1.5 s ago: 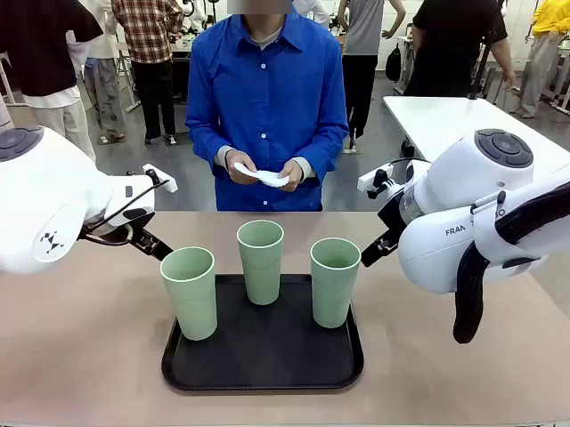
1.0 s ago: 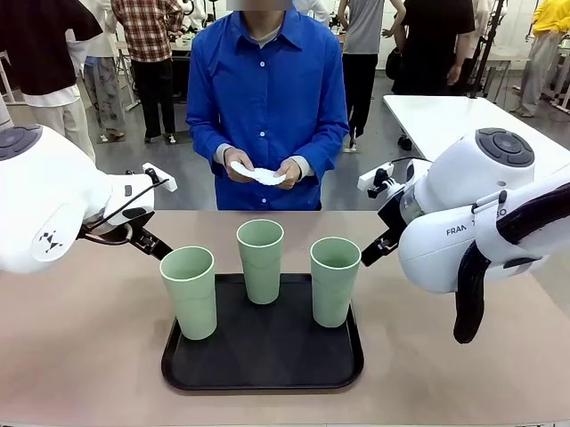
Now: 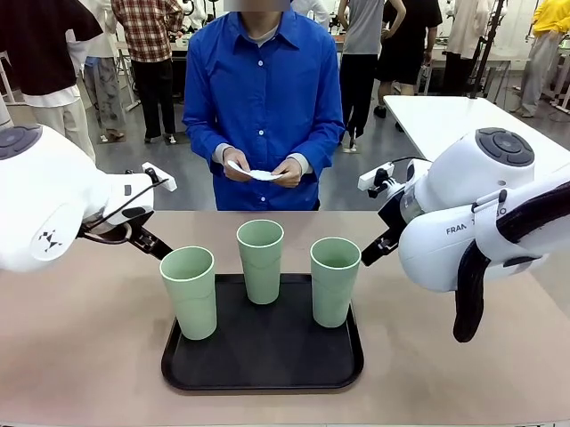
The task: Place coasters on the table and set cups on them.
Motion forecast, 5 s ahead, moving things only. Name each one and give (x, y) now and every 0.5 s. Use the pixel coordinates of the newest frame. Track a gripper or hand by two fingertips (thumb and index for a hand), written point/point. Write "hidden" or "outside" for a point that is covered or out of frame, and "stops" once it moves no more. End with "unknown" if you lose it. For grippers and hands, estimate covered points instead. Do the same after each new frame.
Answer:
white scalloped coaster: (265, 175) (267, 175) (269, 175) (270, 175) (271, 174) (272, 173) (273, 173) (281, 169) (371, 199) (438, 239) (442, 251)
stack of white coasters: (246, 171) (247, 171) (248, 171) (249, 172) (249, 172) (250, 171) (250, 171) (251, 169) (255, 160) (251, 160) (248, 161)
hand on the left: (248, 170)/(251, 178) (251, 170)/(252, 178) (254, 170)/(252, 179) (255, 170)/(253, 179) (254, 170)/(254, 179) (253, 170)/(256, 178) (253, 170)/(256, 178) (252, 170)/(256, 177) (250, 157)/(260, 167) (245, 155)/(256, 167) (240, 156)/(252, 169)
hand on the right: (273, 173)/(273, 181) (273, 172)/(274, 181) (274, 171)/(275, 180) (276, 171)/(276, 180) (277, 172)/(276, 180) (278, 171)/(276, 179) (280, 170)/(278, 178) (290, 166)/(281, 174) (373, 194)/(373, 198) (432, 230)/(441, 227) (399, 222)/(405, 221)
robot's left gripper: (170, 260)/(141, 241) (149, 241)/(119, 222) (110, 245)/(80, 229) (108, 243)/(78, 231) (53, 208)/(55, 234) outside/(5, 236) outside/(3, 234) stops
robot's right gripper: (394, 240)/(364, 260) (413, 241)/(379, 255) (443, 254)/(401, 269) (438, 252)/(397, 260) (462, 227)/(452, 191) (506, 250)/(511, 200) (536, 261)/(539, 210) stops

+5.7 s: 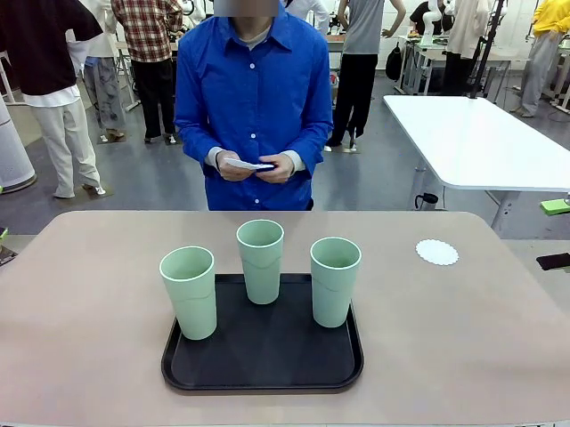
stack of white coasters: (248, 165) (236, 167) (239, 169) (251, 169) (257, 170) (259, 170) (262, 169) (267, 168) stops
hand on the left: (240, 160)/(252, 172) (229, 164)/(240, 173) (234, 166)/(242, 175) (248, 167)/(256, 176) (255, 169)/(260, 176) (258, 169)/(260, 178) (259, 167)/(262, 177) stops
hand on the right: (260, 158)/(256, 174) (248, 167)/(244, 175) (250, 169)/(246, 176) (265, 169)/(261, 176) (269, 170)/(266, 176) (271, 169)/(271, 177) (273, 166)/(274, 176) (278, 163)/(279, 173) stops
robot's right gripper: (540, 264)/(542, 212) (540, 264)/(542, 212) (540, 264)/(542, 212) (539, 265)/(537, 219) (473, 213)/(461, 204) (455, 252)/(457, 269) (455, 249)/(459, 267) (437, 216)/(463, 243) (418, 233)/(448, 252) (416, 243)/(442, 260) (413, 241)/(440, 262)

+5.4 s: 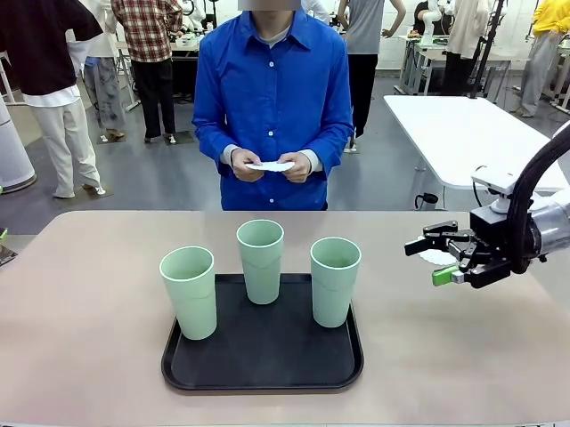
robot's right gripper: (407, 252)/(433, 278) (394, 256)/(412, 286) (378, 264)/(391, 290) (378, 264)/(391, 289) (371, 262)/(383, 288) (357, 264)/(368, 291) (348, 261)/(358, 287) (343, 265)/(353, 291) (342, 269)/(353, 296) (339, 279)/(352, 306) (334, 282)/(348, 309)

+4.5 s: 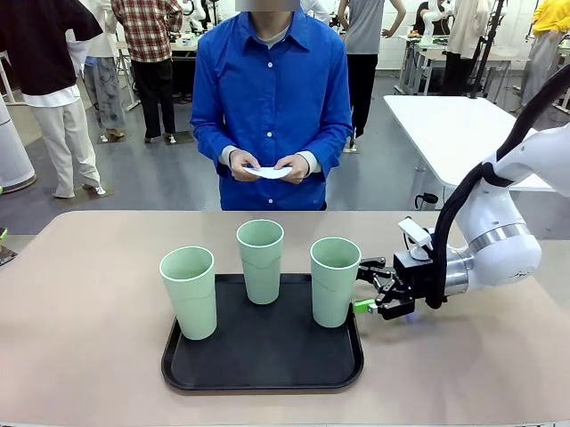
light green cup: (334, 281) (334, 281) (334, 281) (334, 281) (333, 280) (331, 276) (331, 249) (330, 190) (330, 177) (343, 154) (402, 102)
robot's right gripper: (339, 279)/(352, 306) (334, 282)/(348, 309) (330, 281)/(343, 309) (326, 283)/(339, 310) (318, 284)/(330, 310) (316, 285)/(326, 308) (319, 265)/(329, 287) (314, 208)/(325, 229) (307, 184)/(316, 208) (323, 173)/(332, 194) (380, 119)/(385, 134)

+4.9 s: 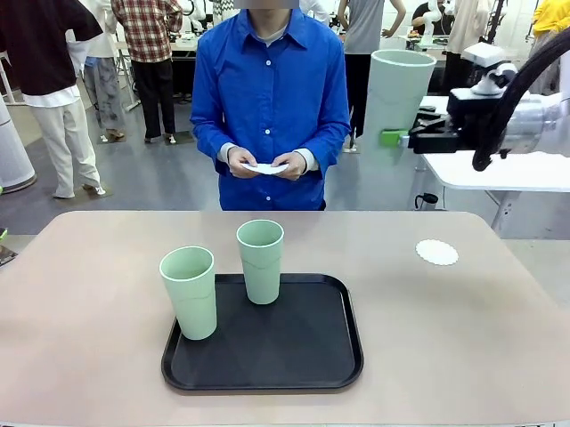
light green cup: (395, 104) (431, 93) (465, 90) (478, 88) (476, 88) (471, 120) (467, 157) (467, 179) (464, 186) (460, 190) (457, 201)
robot's right gripper: (372, 125)/(378, 141) (411, 111)/(412, 122) (445, 105)/(444, 113) (464, 105)/(461, 113) (462, 105)/(459, 113) (455, 131)/(456, 143) (452, 165)/(456, 179) (452, 189)/(458, 200) (451, 193)/(457, 203) (447, 194)/(455, 207) (439, 208)/(448, 224)

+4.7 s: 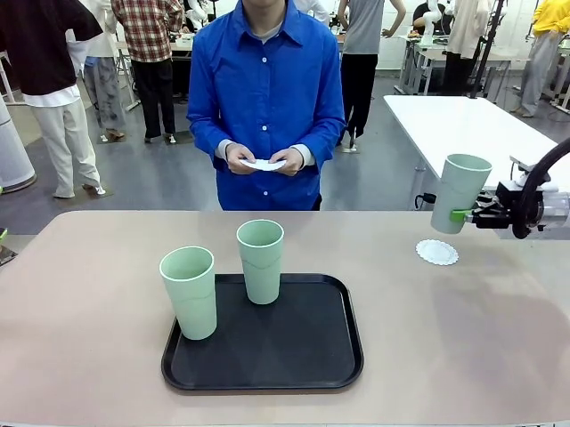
light green cup: (459, 192) (456, 208) (453, 218) (451, 220) stops
robot's right gripper: (441, 200)/(451, 214) (438, 214)/(448, 230) (436, 228)/(447, 244) (434, 226)/(445, 243) (430, 228)/(440, 244) (431, 227)/(442, 244) (432, 227)/(444, 244) (434, 223)/(445, 241) (436, 223)/(448, 240) (439, 222)/(451, 238) (440, 225)/(453, 241)

